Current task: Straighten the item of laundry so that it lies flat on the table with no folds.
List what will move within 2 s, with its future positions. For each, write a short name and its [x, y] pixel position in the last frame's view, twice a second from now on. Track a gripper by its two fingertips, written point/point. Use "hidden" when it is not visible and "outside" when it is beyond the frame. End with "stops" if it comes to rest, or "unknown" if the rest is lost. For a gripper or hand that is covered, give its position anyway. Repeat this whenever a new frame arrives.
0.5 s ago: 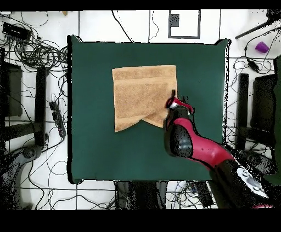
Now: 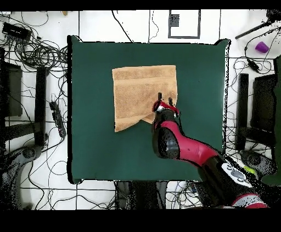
gripper: [165, 94]/[172, 97] [167, 106]/[174, 109] [162, 116]/[169, 118] stops

